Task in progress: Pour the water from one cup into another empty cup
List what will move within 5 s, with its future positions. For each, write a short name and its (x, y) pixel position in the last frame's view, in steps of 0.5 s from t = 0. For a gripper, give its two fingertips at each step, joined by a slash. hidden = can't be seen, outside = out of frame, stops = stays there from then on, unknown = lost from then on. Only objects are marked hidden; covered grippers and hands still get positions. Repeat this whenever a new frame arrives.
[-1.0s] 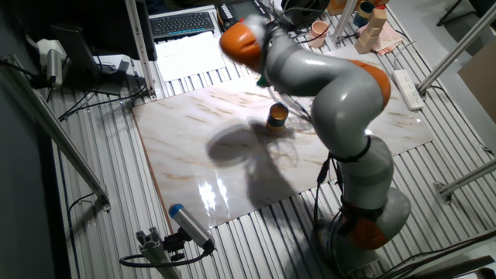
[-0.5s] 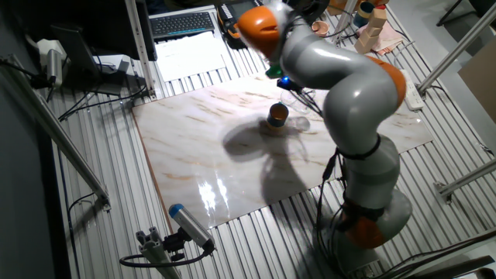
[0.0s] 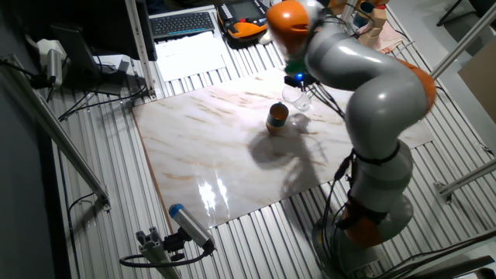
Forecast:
clear glass mug: (297, 96) (297, 97) (298, 97) (300, 97) (302, 100) (303, 103) (305, 107) stops
gripper: (301, 90)/(301, 90) (304, 90)/(305, 90) (305, 91)/(306, 91) (308, 91)/(309, 90) (311, 92)/(312, 92) (313, 94)/(314, 94) (315, 97)/(316, 98) stops

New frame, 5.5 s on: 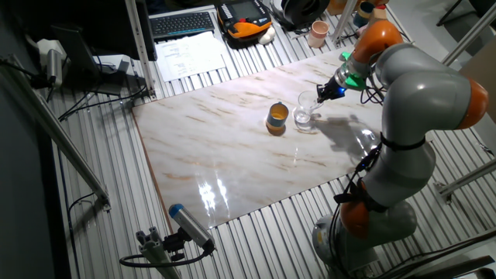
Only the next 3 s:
gripper: (316, 101)/(317, 101) (315, 101)/(317, 101) (316, 100)/(319, 101) (314, 94)/(320, 95) (311, 87)/(311, 87) (305, 86)/(305, 86) (296, 89)/(296, 89)

